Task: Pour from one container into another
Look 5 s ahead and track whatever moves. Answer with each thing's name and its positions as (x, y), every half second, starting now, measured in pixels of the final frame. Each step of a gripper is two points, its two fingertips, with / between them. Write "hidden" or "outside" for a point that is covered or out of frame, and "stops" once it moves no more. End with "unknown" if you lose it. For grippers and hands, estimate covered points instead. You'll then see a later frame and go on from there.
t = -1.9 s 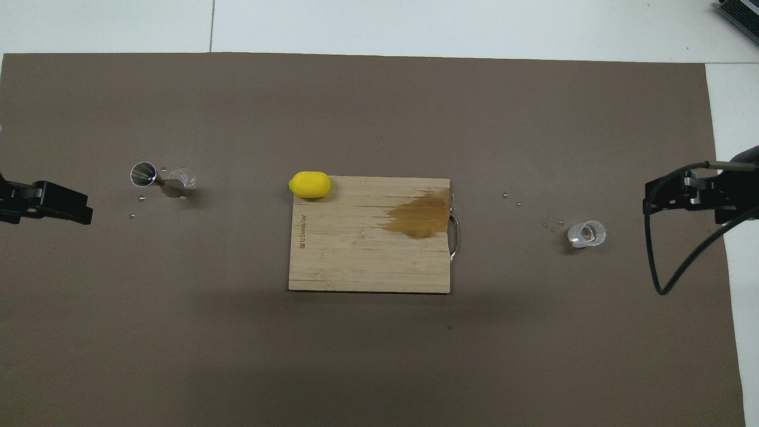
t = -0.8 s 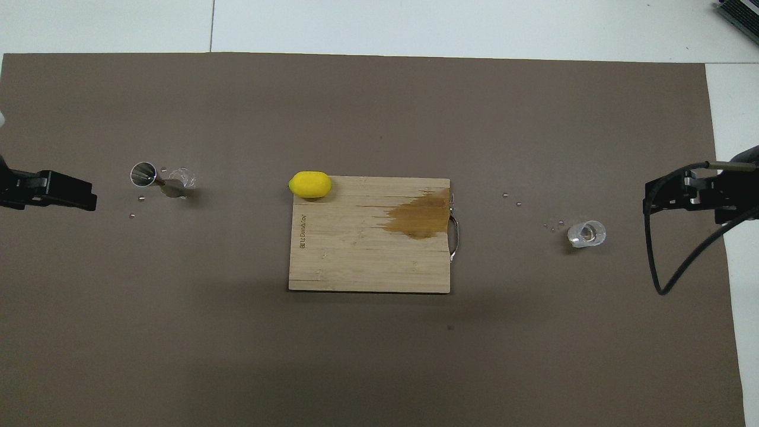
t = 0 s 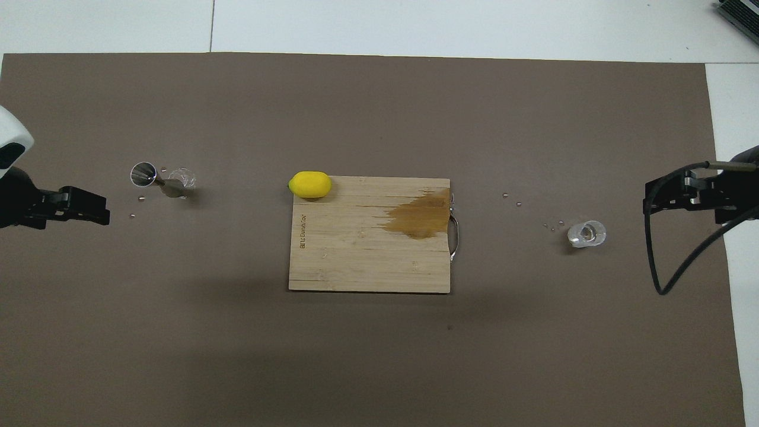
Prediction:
metal jigger: (155, 179) (155, 179) (155, 179) (155, 179) (155, 179) (155, 179) (155, 179) (156, 179) (159, 176) (216, 159) (311, 183)
robot's left gripper: (115, 222)/(66, 249) (118, 178)/(107, 230) (101, 156)/(123, 196) (109, 160)/(135, 189) (129, 159)/(157, 186) (137, 163)/(162, 187) (140, 164)/(162, 185) (145, 166)/(161, 180) (171, 151)/(184, 170) (254, 141)/(265, 164) (348, 166)/(360, 188)

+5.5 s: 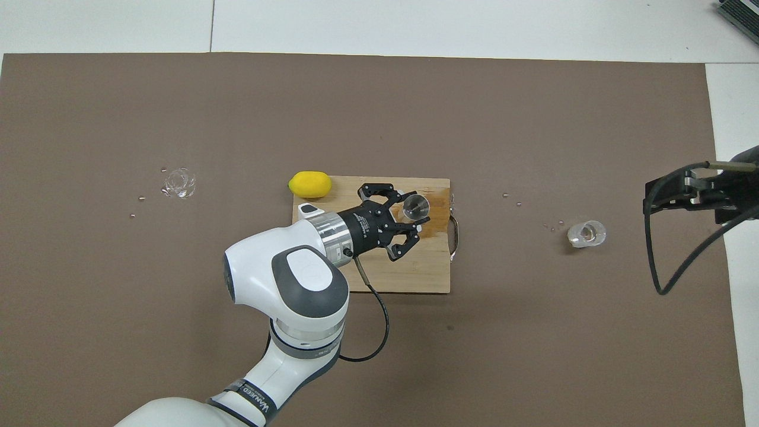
robot's left gripper: (413, 196)/(425, 218) (420, 200)/(431, 221) (419, 200)/(431, 223) (413, 193)/(433, 234) (427, 192)/(446, 240) (364, 142)/(378, 196) (259, 84)/(266, 139) (189, 80)/(168, 128) (140, 137)/(92, 163) (124, 202)/(64, 202) (96, 212)/(29, 209)
robot's right gripper: (716, 216)/(647, 208) (716, 216)/(647, 208) (716, 220)/(650, 197) (683, 235)/(647, 184) (649, 247)/(634, 199) (629, 248)/(621, 206) (626, 252)/(619, 211) (627, 252)/(619, 212) (621, 254)/(613, 214) (611, 254)/(603, 214) (598, 252)/(591, 212)

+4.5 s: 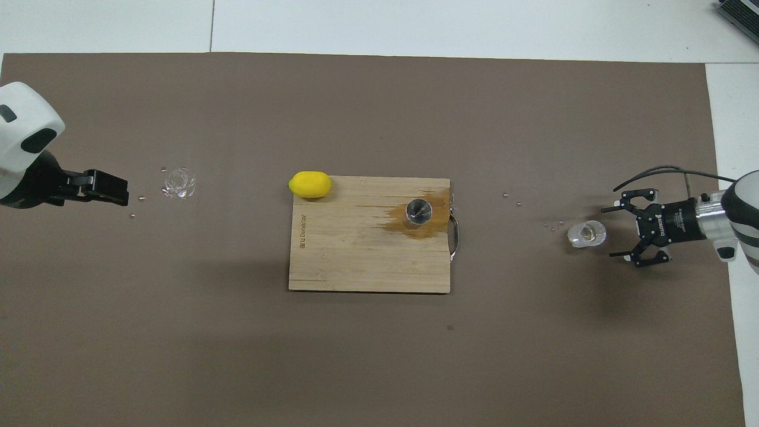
small clear cup: (587, 235) (587, 235) (587, 235) (587, 236) (586, 231) (558, 213) (530, 193) (486, 180) (451, 179) (436, 190) (431, 201)
robot's left gripper: (125, 200)/(66, 200) (97, 212)/(31, 210) (96, 218)/(29, 216) stops
robot's right gripper: (611, 253)/(603, 213) (600, 252)/(593, 212) (592, 254)/(585, 215) (583, 249)/(579, 227) (584, 244)/(581, 222) (555, 229)/(552, 205) (535, 206)/(534, 181) (483, 196)/(483, 171) (460, 195)/(459, 169) (447, 204)/(443, 179) (447, 211)/(440, 187)

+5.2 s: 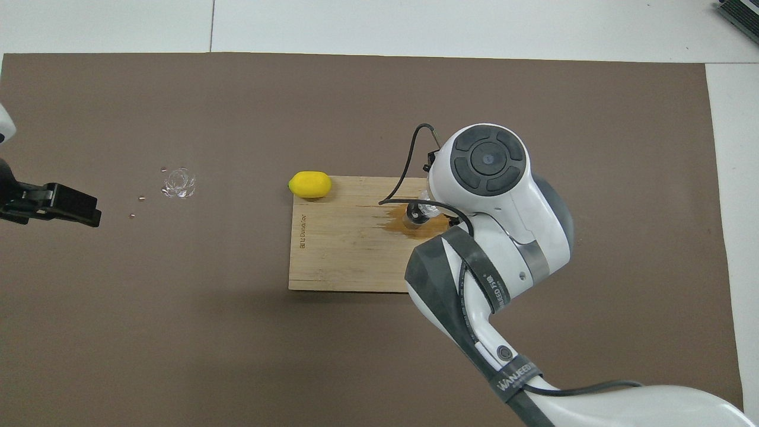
small clear cup: (429, 205) hidden hidden hidden (434, 205) (433, 205) (436, 200) (485, 177) (513, 183) (573, 205) (579, 222)
robot's right gripper: (450, 211)/(441, 187) (450, 211)/(439, 188) (454, 212)/(442, 190) (454, 212)/(443, 190) (455, 211)/(446, 187) (452, 213)/(444, 189) (452, 213)/(447, 188) (487, 196)/(486, 171) (544, 203)/(544, 180) (572, 221)/(569, 199) (574, 235)/(571, 214)

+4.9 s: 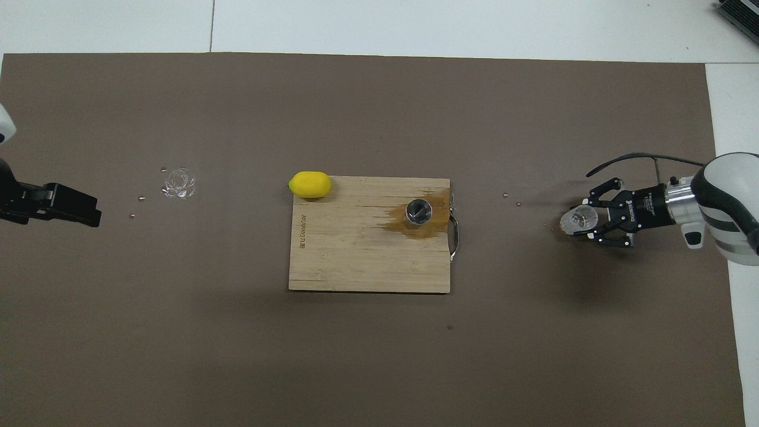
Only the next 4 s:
robot's right gripper: (576, 233)/(572, 212) (575, 250)/(571, 222) (601, 264)/(592, 224) (619, 245)/(598, 204) (603, 232)/(565, 205) (622, 223)/(571, 212) (690, 203)/(626, 191) (702, 204)/(635, 194) (698, 214)/(631, 205)

